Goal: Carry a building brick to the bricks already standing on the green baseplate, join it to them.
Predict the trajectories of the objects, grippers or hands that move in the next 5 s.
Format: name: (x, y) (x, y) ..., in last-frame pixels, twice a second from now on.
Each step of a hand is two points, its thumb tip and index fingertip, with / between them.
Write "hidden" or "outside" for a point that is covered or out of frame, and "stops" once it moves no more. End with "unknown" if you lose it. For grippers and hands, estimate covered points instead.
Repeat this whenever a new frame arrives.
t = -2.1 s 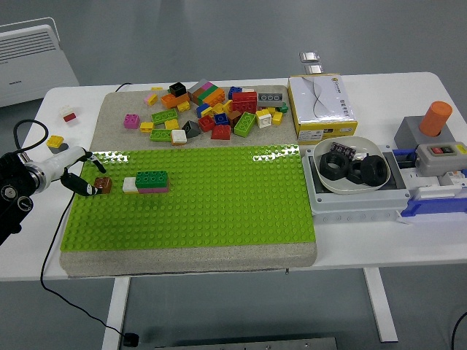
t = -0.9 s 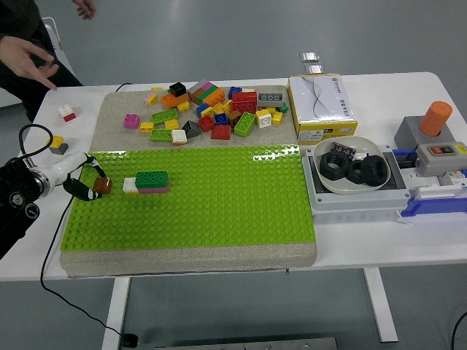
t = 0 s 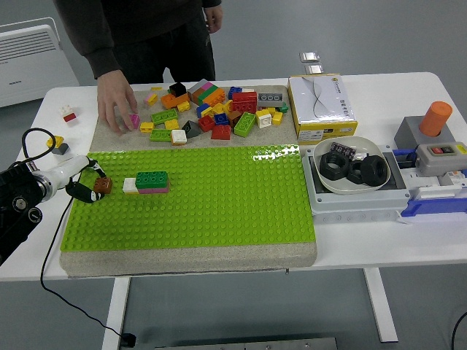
brown square brick: (103, 185) (103, 184) (106, 183) (112, 185) (115, 183) (115, 184) (114, 184) (115, 180) (115, 182) (114, 183) (111, 184)
pink square brick: (131, 121) (112, 99) (106, 103) (99, 108) (74, 125) (58, 171) (94, 187) (94, 190) stops
white and black robot hand: (103, 195)/(104, 176) (102, 193)/(106, 175) (105, 193)/(109, 175) (110, 195)/(115, 176) (116, 194)/(120, 176) (117, 195)/(122, 176) (117, 195)/(120, 176) (118, 191)/(121, 173) (120, 192)/(123, 175) (120, 193)/(123, 176) (117, 195)/(120, 178)
human hand on the left: (136, 112)/(132, 129) (117, 93)/(109, 107) (111, 96)/(102, 111) (105, 101)/(95, 117) (80, 119)/(69, 134) (63, 165)/(48, 172) (50, 168)/(29, 177) (63, 45)/(58, 50) outside outside outside
human hand on the right: (209, 28)/(212, 32) (250, 39)/(255, 41) (240, 41)/(245, 43) (228, 41)/(233, 44) (223, 38)/(227, 42) (209, 32)/(213, 35) (203, 26)/(207, 30) (215, 52)/(221, 55) (171, 50)/(177, 55) (49, 61)/(40, 69) outside

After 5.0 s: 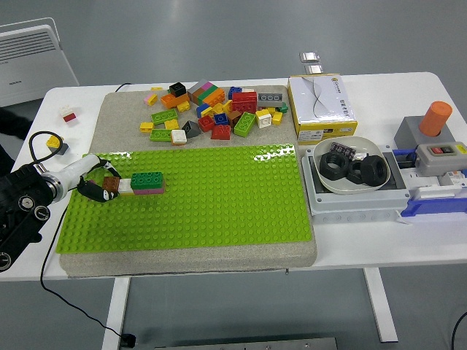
white and black robot hand: (117, 195)/(120, 178) (121, 196)/(124, 179) (121, 195)/(125, 176) (121, 192)/(125, 172) (125, 186)/(122, 170) (132, 178)/(116, 169) (134, 176)/(119, 178) (136, 182)/(120, 184) (138, 186)/(122, 185) stops

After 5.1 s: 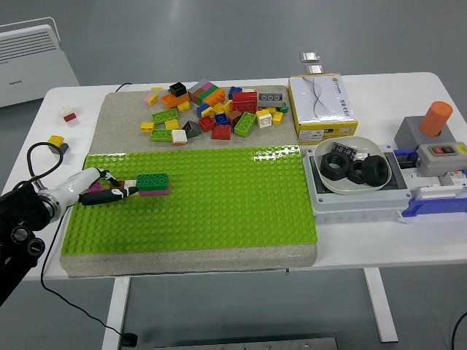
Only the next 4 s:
white and black robot hand: (138, 190)/(120, 186) (139, 190)/(121, 186) (138, 190)/(121, 187) (137, 185)/(121, 184) (135, 179)/(119, 180) (120, 172)/(103, 169) (98, 177)/(85, 155) (92, 192)/(87, 160) (96, 191)/(87, 163)

